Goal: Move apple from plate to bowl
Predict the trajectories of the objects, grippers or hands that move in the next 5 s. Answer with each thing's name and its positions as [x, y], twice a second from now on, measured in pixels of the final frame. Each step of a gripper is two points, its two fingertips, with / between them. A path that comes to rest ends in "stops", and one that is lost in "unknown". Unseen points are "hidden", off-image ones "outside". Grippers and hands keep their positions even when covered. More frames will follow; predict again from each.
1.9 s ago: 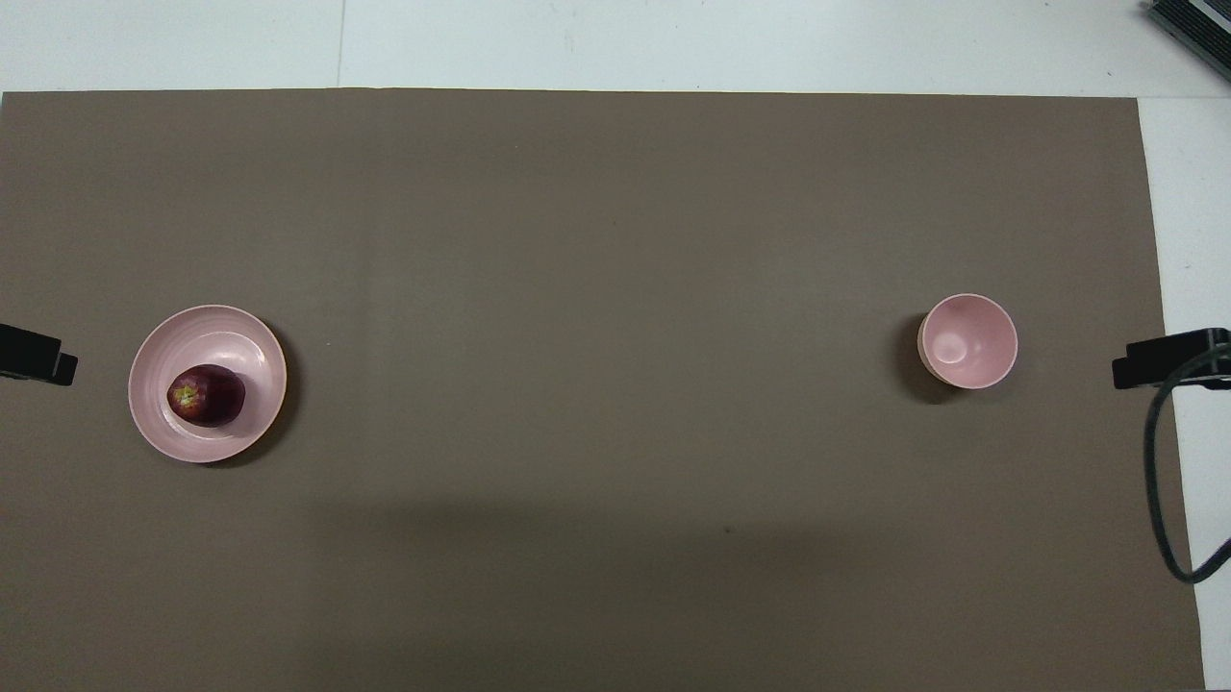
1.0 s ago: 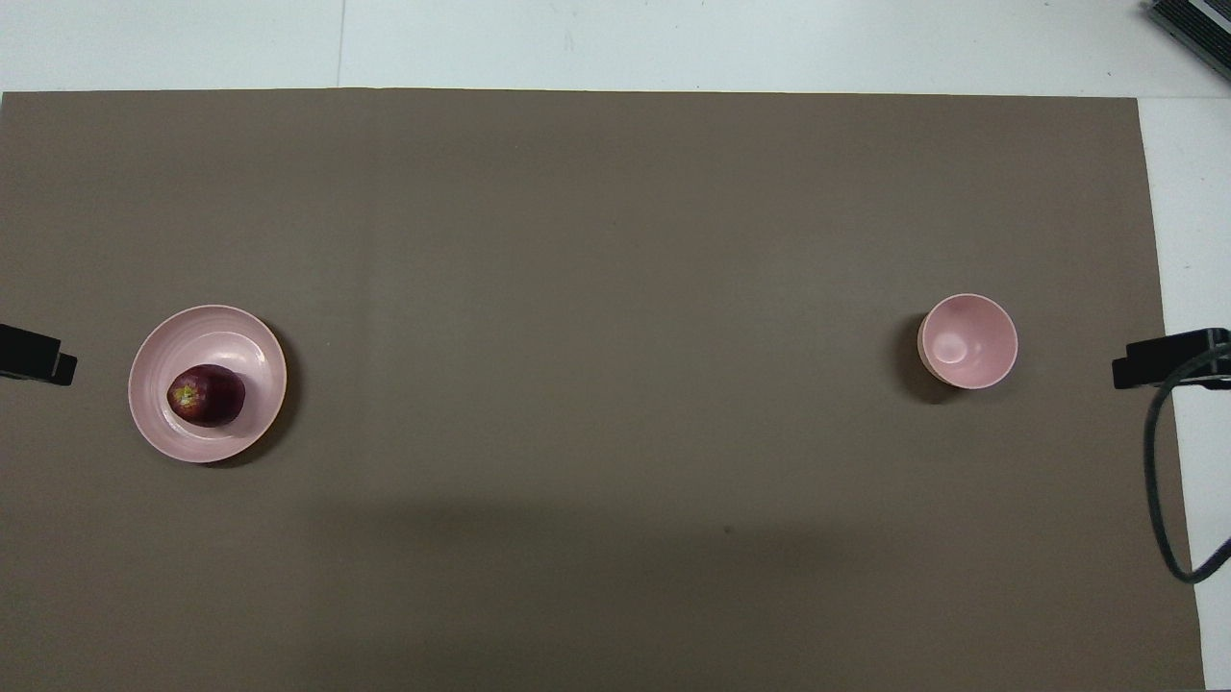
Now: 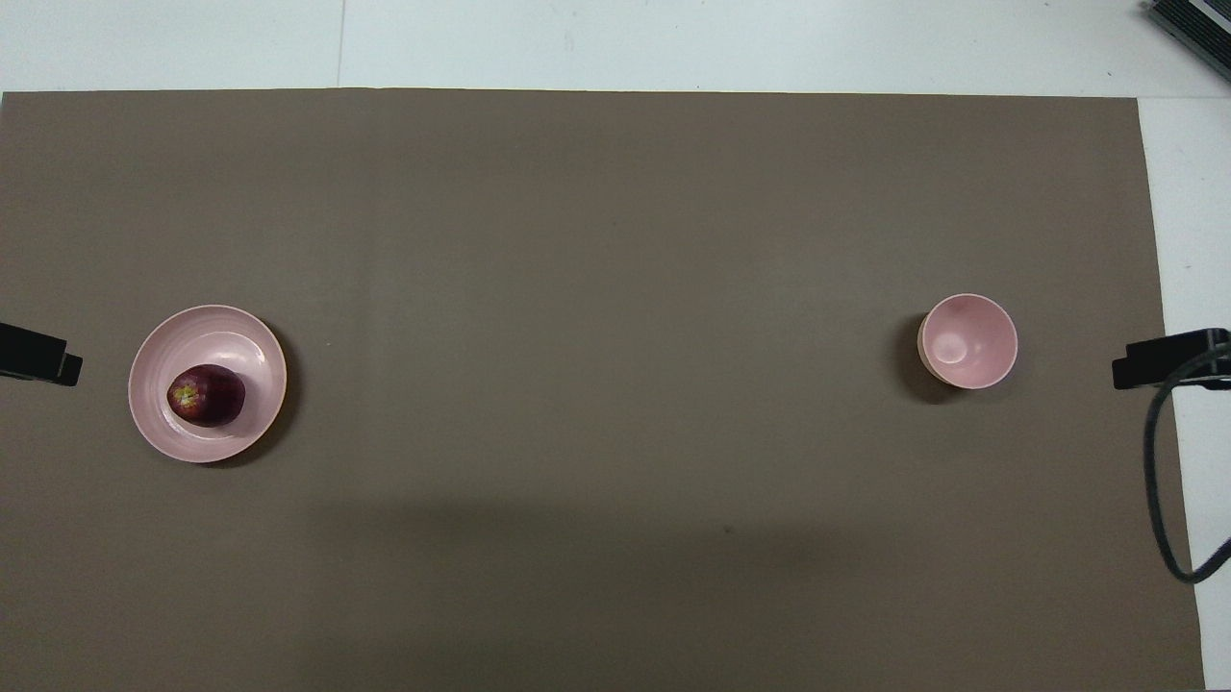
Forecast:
dark red apple: [206, 396] [206, 396] [206, 396] [206, 396] [206, 396] [206, 396] [206, 396] [204, 392] [237, 383] [384, 386] [504, 387]
robot's left gripper: [63, 370]/outside [65, 370]/outside [94, 352]/outside [140, 331]/[45, 323] [180, 362]/[99, 347] [221, 377]/[147, 364] [225, 389]/[163, 379] [217, 383]/[168, 375] [260, 371]/[214, 364] [411, 368]/[368, 370] [516, 369]/[478, 380]
robot's right gripper: outside/[1123, 375] outside/[1123, 375] outside/[1124, 376] outside/[1123, 379] outside/[1122, 383] outside/[1117, 387] outside/[1122, 394] [1225, 407]/[1109, 404] [1186, 415]/[1078, 406] [1046, 429]/[954, 395] [929, 433]/[859, 364]

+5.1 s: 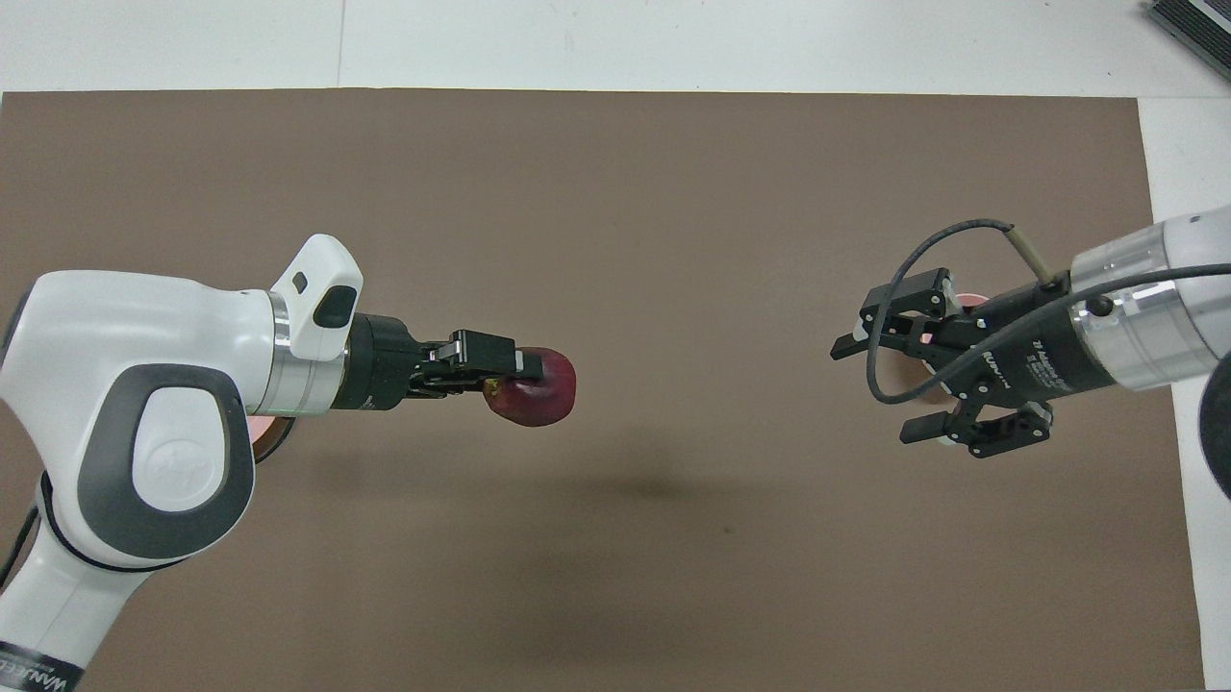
dark red apple: [529, 386] [607, 359] [668, 357] [687, 365] [690, 367] [690, 367] [690, 367] [704, 366] [769, 367] [857, 370] [914, 365]
robot's left gripper: [535, 365]/[498, 378] [618, 330]/[581, 353] [676, 336]/[637, 359] [691, 345]/[652, 368] [691, 345]/[652, 368] [692, 345]/[652, 369] [692, 346]/[652, 369] [683, 333]/[625, 365] [650, 342]/[580, 360] [502, 373]/[425, 375] [346, 360]/[257, 359]
robot's right gripper: [901, 429]/[837, 353] [821, 409]/[779, 314] [751, 397]/[719, 301] [728, 404]/[695, 309] [717, 411]/[683, 316] [707, 416]/[672, 324] [700, 408]/[672, 330] [709, 410]/[679, 331] [778, 407]/[740, 335] [880, 390]/[833, 334] [920, 388]/[866, 342]

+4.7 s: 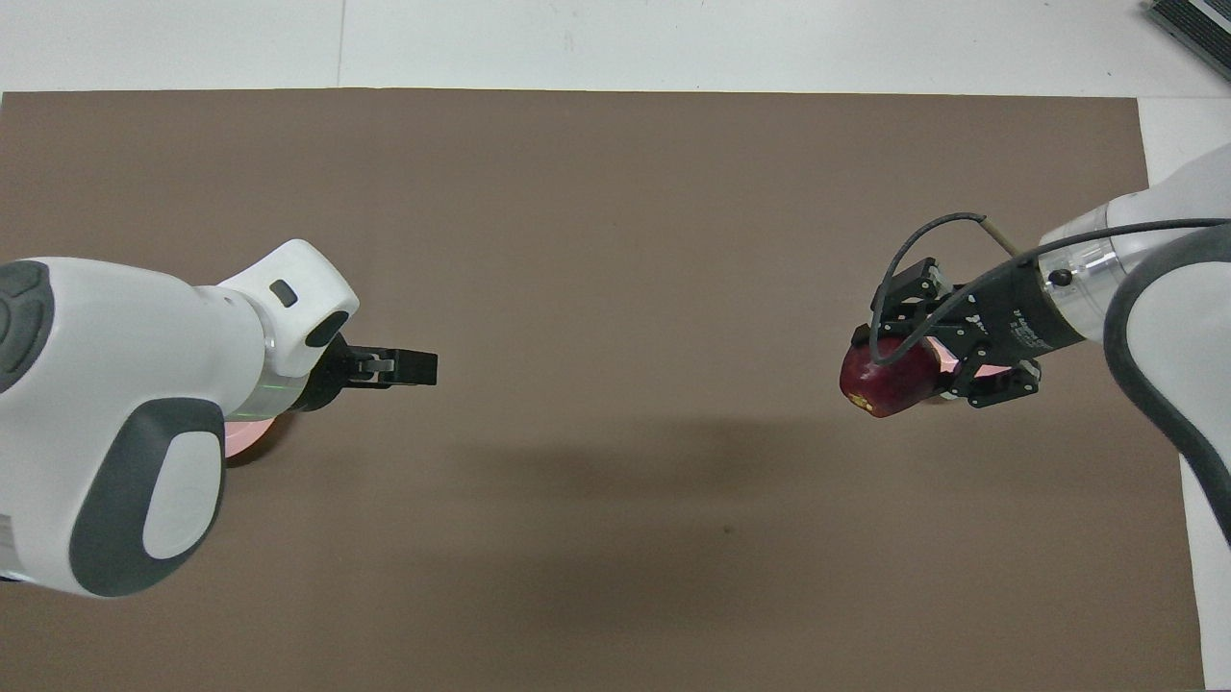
dark red apple: [891, 371] [933, 360] [973, 339] [997, 314] [999, 308] [980, 316] [969, 323] [965, 329] stops
robot's left gripper: [428, 371]/[348, 371] [284, 347]/[188, 343] [169, 335]/[56, 329] [110, 341]/outside stops
robot's right gripper: [908, 389]/[856, 340] [936, 384]/[881, 342] [1001, 341]/[939, 320] [1023, 307]/[959, 303] [1019, 303]/[957, 308] [1007, 300]/[948, 305] [995, 315]/[938, 320] [996, 321]/[940, 325] stops

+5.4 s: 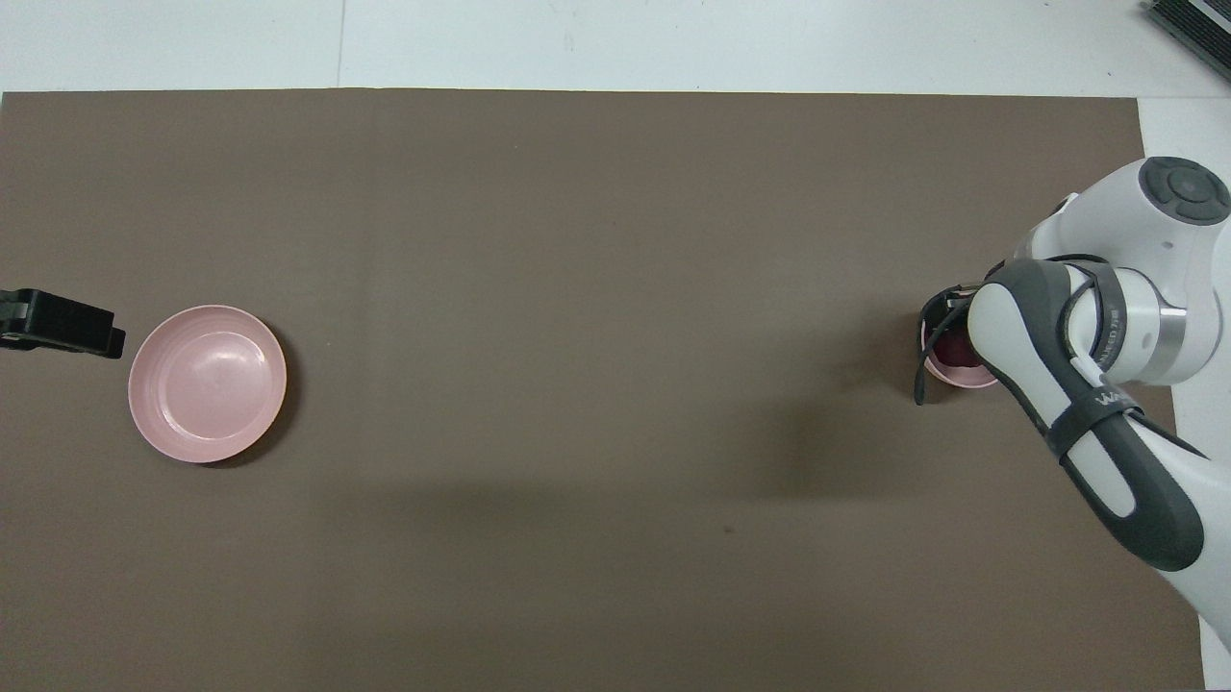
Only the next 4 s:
robot's left gripper: [109, 343]/outside [109, 343]/outside [109, 343]/outside [109, 343]/outside [109, 343]/outside [109, 343]/outside [109, 350]/outside [105, 356]/outside [82, 354]/outside
robot's right gripper: [988, 325]/[933, 329] [990, 325]/[933, 329] [997, 324]/[931, 328] [1006, 312]/[937, 317] [1040, 309]/[961, 308] [1101, 319]/[1008, 316] [1218, 352]/[1105, 347] outside/[1175, 386] outside/[1138, 380]

